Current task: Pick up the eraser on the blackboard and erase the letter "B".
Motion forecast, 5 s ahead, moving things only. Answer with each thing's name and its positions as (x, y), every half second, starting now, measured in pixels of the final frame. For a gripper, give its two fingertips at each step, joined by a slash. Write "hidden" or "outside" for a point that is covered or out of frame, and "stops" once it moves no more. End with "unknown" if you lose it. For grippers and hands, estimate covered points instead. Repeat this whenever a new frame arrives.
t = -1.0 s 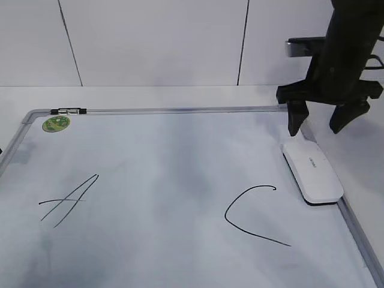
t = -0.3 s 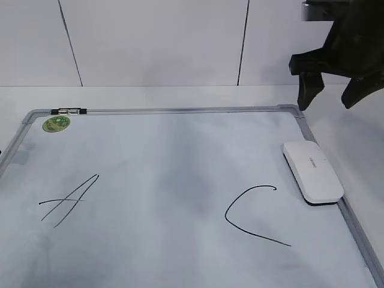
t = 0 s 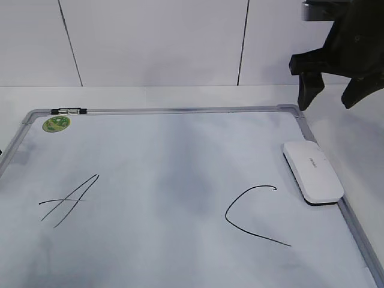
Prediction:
robot's left gripper: (9, 178)/(23, 177) (3, 161)/(17, 159) outside/(7, 145) outside outside stops
robot's right gripper: (304, 107)/(343, 105) (306, 103)/(345, 101) (324, 59)/(368, 60) outside outside outside stops

